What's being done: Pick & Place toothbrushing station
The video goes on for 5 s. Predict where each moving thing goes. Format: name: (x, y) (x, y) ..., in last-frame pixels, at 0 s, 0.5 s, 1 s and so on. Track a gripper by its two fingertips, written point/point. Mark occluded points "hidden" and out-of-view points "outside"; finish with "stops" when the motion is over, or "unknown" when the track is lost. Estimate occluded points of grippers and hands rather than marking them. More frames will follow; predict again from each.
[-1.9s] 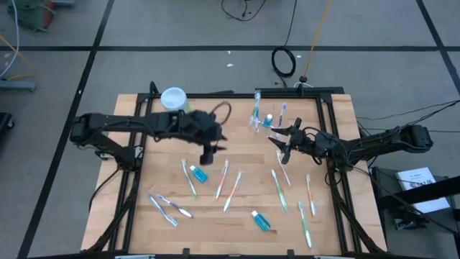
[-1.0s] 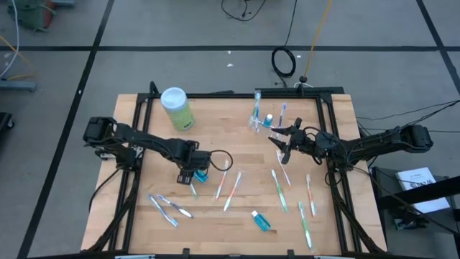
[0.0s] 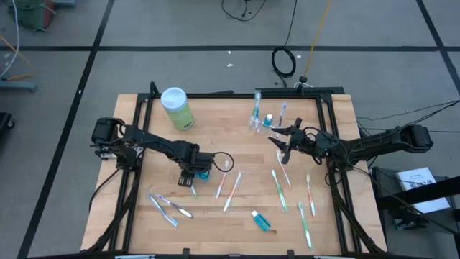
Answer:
teal mouthwash bottle: (201, 173) (203, 173) (223, 161) (246, 142) (262, 132) (268, 125) (266, 119) (268, 123) (269, 129) stops
robot's left gripper: (193, 167)/(191, 174) (195, 168)/(193, 174) (216, 152)/(214, 157) (248, 126)/(246, 129) (260, 121)/(257, 122) (269, 112)/(265, 113) (265, 105)/(261, 106) (265, 109)/(259, 111) (267, 109)/(264, 113) (239, 98)/(239, 105) (203, 109)/(205, 116)
robot's right gripper: (269, 137)/(271, 129) (269, 137)/(271, 129) (269, 136)/(272, 129) (269, 153)/(271, 147) (269, 156)/(270, 150) (270, 161)/(272, 155) stops

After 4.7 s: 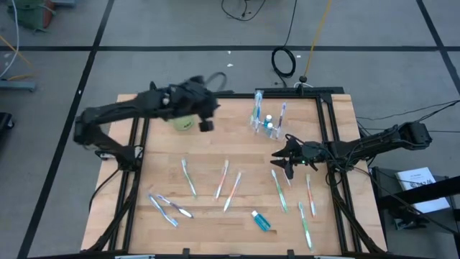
purple and white toothbrush: (175, 206) (175, 206) (175, 206) (175, 206) (175, 206) (177, 205) (178, 202) (176, 200) (175, 196) (186, 184) (196, 173)
robot's left gripper: (217, 97)/(219, 105) (197, 127)/(199, 133) (178, 176)/(182, 179) (172, 193)/(177, 195) (169, 202)/(175, 201) (177, 194)/(183, 195) (169, 193)/(175, 192) (165, 183)/(171, 182) (167, 175)/(171, 175) (181, 162)/(182, 163) (189, 152)/(189, 152)
robot's right gripper: (270, 161)/(272, 156) (270, 161)/(272, 156) (269, 153)/(271, 147) (269, 135)/(272, 130) (270, 133)/(272, 127) (269, 133)/(272, 127) (269, 134)/(272, 128) (269, 134)/(272, 129) (269, 136)/(271, 130) (267, 145)/(268, 139) (267, 156)/(268, 151)

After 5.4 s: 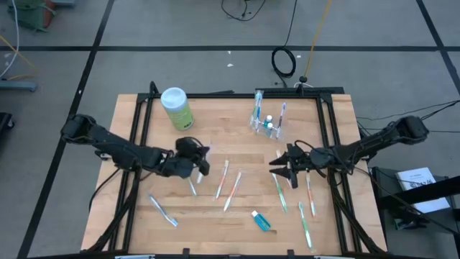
purple and white toothbrush: (204, 163) (215, 170) (226, 176) (229, 175) (229, 174) (229, 174) (229, 173) (236, 164) (267, 138) (278, 131) (283, 128)
robot's left gripper: (210, 148)/(210, 148) (224, 155)/(224, 155) (233, 164)/(233, 165) (235, 164)/(235, 164) (235, 164)/(235, 164) (235, 165)/(235, 165) (235, 163)/(235, 168) (234, 161)/(235, 172) (233, 160)/(235, 171) (229, 152)/(233, 161) (223, 147)/(229, 154)
robot's right gripper: (270, 170)/(269, 164) (263, 174)/(262, 167) (244, 173)/(245, 165) (233, 174)/(233, 167) (232, 168)/(232, 162) (232, 168)/(232, 168) (232, 168)/(232, 168) (239, 160)/(239, 159) (273, 131)/(273, 130) (293, 124)/(293, 124) (293, 115)/(293, 115)

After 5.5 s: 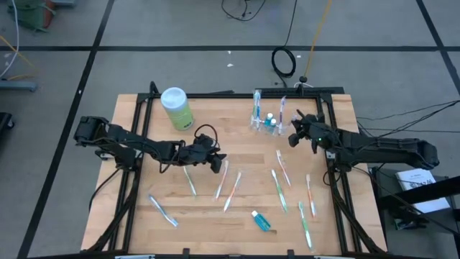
pink and white toothbrush: (222, 179) (222, 179) (222, 179) (222, 179) (226, 174) (243, 139) (256, 106) (260, 105) (257, 109) (259, 110) (261, 110)
robot's left gripper: (221, 150)/(226, 155) (219, 154)/(225, 159) (224, 162)/(230, 167) (223, 165)/(228, 168) (232, 162)/(232, 162) (245, 129)/(245, 129) (257, 95)/(257, 95) (264, 94)/(264, 94) (258, 103)/(259, 103) (256, 105)/(259, 110) (248, 105)/(255, 115)
robot's right gripper: (292, 122)/(293, 121) (288, 126)/(291, 124) (292, 120)/(298, 115) (296, 110)/(303, 106) (291, 114)/(297, 109) (294, 115)/(299, 111) (294, 115)/(299, 111) (294, 115)/(299, 111) (282, 127)/(286, 123) (287, 120)/(291, 116) (294, 110)/(305, 104)

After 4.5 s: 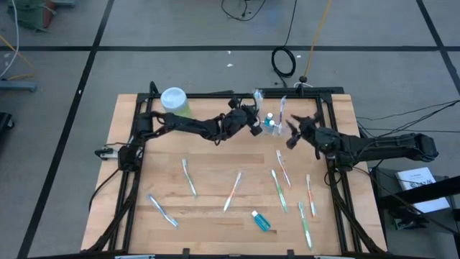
pale pink toothbrush: (283, 168) (283, 168) (283, 168) (283, 168) (283, 168) (283, 168) (283, 167) (279, 158) (274, 133) (279, 112) (281, 106)
robot's left gripper: (256, 105)/(259, 110) (248, 105)/(255, 115) (216, 102)/(223, 113) (201, 108)/(207, 119) (202, 118)/(208, 127) stops
robot's right gripper: (287, 120)/(291, 116) (294, 110)/(305, 104) (285, 120)/(292, 111) (262, 157)/(266, 146) (274, 165)/(278, 158) (280, 161)/(285, 156) (280, 159)/(281, 158) (267, 153)/(267, 153) (271, 124)/(271, 124) (280, 107)/(280, 107) (281, 100)/(281, 100)

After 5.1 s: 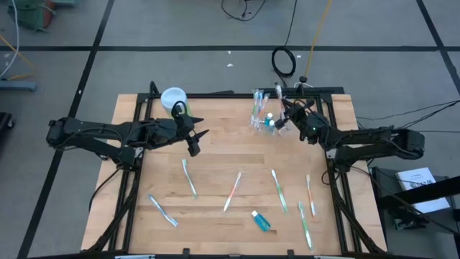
pale pink toothbrush: (282, 104) (282, 104) (284, 104) (284, 107) (283, 110) (283, 112) (278, 124) stops
robot's right gripper: (281, 99)/(281, 99) (282, 100)/(282, 100) (284, 100)/(284, 100) (288, 110)/(288, 110) (285, 113)/(287, 111) (286, 105)/(291, 101) (279, 101)/(284, 95) (276, 131)/(278, 124) (289, 149)/(290, 145) (289, 131)/(293, 127) (288, 124)/(288, 124)

